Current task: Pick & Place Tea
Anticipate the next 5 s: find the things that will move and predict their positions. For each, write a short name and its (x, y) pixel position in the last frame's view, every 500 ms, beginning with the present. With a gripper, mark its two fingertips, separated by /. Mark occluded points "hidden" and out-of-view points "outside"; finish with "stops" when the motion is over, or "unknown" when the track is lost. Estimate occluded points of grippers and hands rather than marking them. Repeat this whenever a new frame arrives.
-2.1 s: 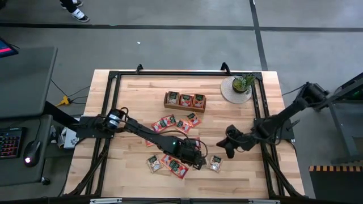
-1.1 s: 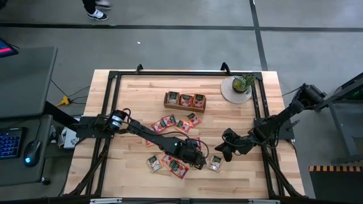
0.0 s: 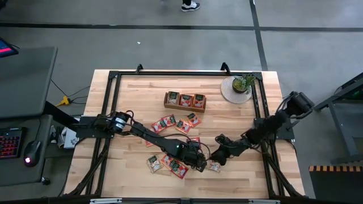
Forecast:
beige tea packet: hidden hidden hidden hidden hidden hidden (201, 162) (206, 148) (204, 126) (196, 109) (188, 104)
robot's left gripper: (195, 160)/(195, 160) (195, 160)/(195, 160) (193, 160)/(193, 160) (193, 161)/(193, 161) (194, 162)/(194, 162) (194, 158)/(196, 160) (185, 147)/(188, 151) (174, 122)/(178, 126) (160, 107)/(164, 111) (162, 108)/(164, 111) (166, 105)/(167, 107)
robot's right gripper: (209, 160)/(211, 156) (202, 163)/(204, 158) (202, 164)/(205, 159) (204, 162)/(204, 161) (204, 160)/(204, 160) (205, 161)/(205, 161) (206, 162)/(206, 162) (210, 147)/(210, 147) (211, 127)/(211, 127) (206, 109)/(206, 109) (206, 103)/(206, 103)

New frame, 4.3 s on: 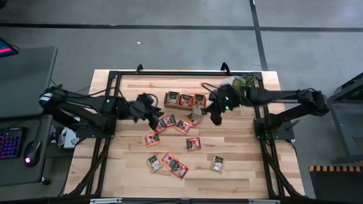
beige tea packet: (199, 111) (191, 106) (183, 101) hidden hidden hidden hidden hidden hidden hidden hidden
robot's left gripper: (162, 108)/(165, 112) (165, 104)/(166, 107) (172, 101)/(173, 103) (185, 100)/(185, 102) (191, 102)/(192, 105) (191, 103)/(191, 105) (189, 100)/(190, 103) stops
robot's right gripper: (204, 111)/(204, 111) (209, 106)/(209, 106) (200, 103)/(200, 103) (198, 105)/(198, 105) (198, 104)/(198, 104) (196, 104)/(196, 104) (195, 104)/(195, 104) (196, 106)/(196, 106) (193, 106)/(193, 106) stops

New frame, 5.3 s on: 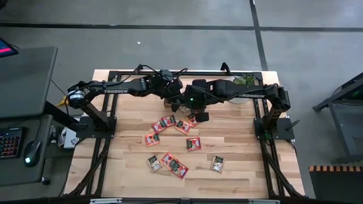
beige tea packet: (183, 107) (184, 96) (183, 88) (176, 90) (175, 94) (174, 95) stops
robot's left gripper: (189, 101)/(189, 101) (188, 94)/(188, 94) (182, 82)/(182, 82) (174, 84)/(174, 84) (175, 88)/(175, 88) (174, 89)/(174, 89) (173, 89)/(173, 89) (172, 87)/(175, 89) (179, 86)/(180, 89) (169, 83)/(170, 85) (167, 104)/(167, 106)
robot's right gripper: (194, 103)/(194, 102) (201, 97)/(202, 93) (203, 99)/(204, 94) (204, 97)/(205, 93) (203, 98)/(205, 93) (203, 98)/(205, 93) (203, 98)/(205, 93) (203, 98)/(205, 93) (204, 101)/(205, 96) (205, 104)/(206, 99) (208, 119)/(209, 115)

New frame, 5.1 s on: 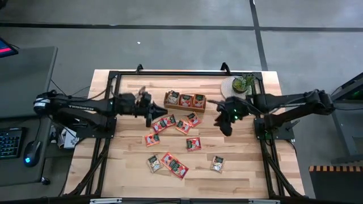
robot's left gripper: (168, 111)/(168, 113) (187, 126)/(188, 128) (209, 153)/(209, 156) (215, 162)/(215, 162) (221, 166)/(221, 166) (219, 169)/(219, 169) (219, 167)/(219, 167) (213, 168)/(213, 168) (209, 167)/(209, 167) stops
robot's right gripper: (214, 125)/(215, 122) (224, 134)/(225, 130) (231, 132)/(232, 128) (232, 133)/(232, 130) (225, 136)/(226, 132) (225, 139)/(226, 136) (227, 143)/(228, 140) (228, 149)/(229, 146) (223, 157)/(225, 154) (220, 165)/(223, 159) (217, 167)/(219, 162)

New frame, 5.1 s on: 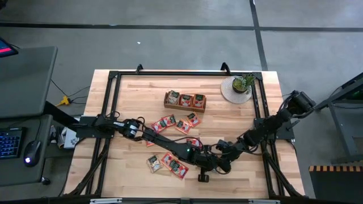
beige tea packet: hidden hidden (216, 163) (217, 157) (221, 140) (225, 123) (221, 111) (218, 107) (217, 105) (217, 103) (213, 98)
robot's left gripper: (209, 166)/(209, 166) (209, 166)/(209, 166) (210, 162)/(210, 164) (199, 154)/(198, 158) (201, 131)/(201, 135) (209, 114)/(210, 119) (216, 101)/(216, 104) (216, 101)/(216, 105) (215, 97)/(216, 100) (216, 97)/(216, 97) (213, 92)/(213, 92)
robot's right gripper: (217, 167)/(219, 162) (219, 163)/(219, 162) (219, 160)/(219, 160) (225, 153)/(225, 153) (227, 139)/(227, 139) (232, 121)/(232, 121) (227, 109)/(227, 109) (224, 105)/(224, 105) (222, 105)/(222, 105) (222, 105)/(222, 105) (233, 98)/(234, 93)

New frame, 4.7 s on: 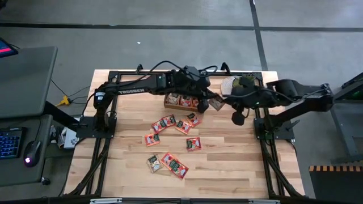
beige tea packet: (217, 103) (211, 95) (201, 82) (192, 82) (183, 92) (175, 95) (172, 97) stops
robot's left gripper: (215, 94)/(215, 94) (209, 90)/(209, 90) (199, 76)/(199, 76) (194, 78)/(194, 78) (181, 92)/(181, 92) (172, 91)/(172, 91) (170, 93)/(170, 93) (172, 95)/(172, 95) (171, 93)/(172, 96) (173, 85)/(174, 89) (170, 85)/(172, 90)
robot's right gripper: (224, 102)/(224, 101) (239, 97)/(242, 90) (245, 99)/(247, 92) (251, 96)/(254, 89) (251, 95)/(254, 88) (245, 96)/(248, 88) (235, 97)/(239, 89) (232, 96)/(235, 89) (231, 96)/(234, 89) (230, 97)/(234, 90) (227, 105)/(230, 97)

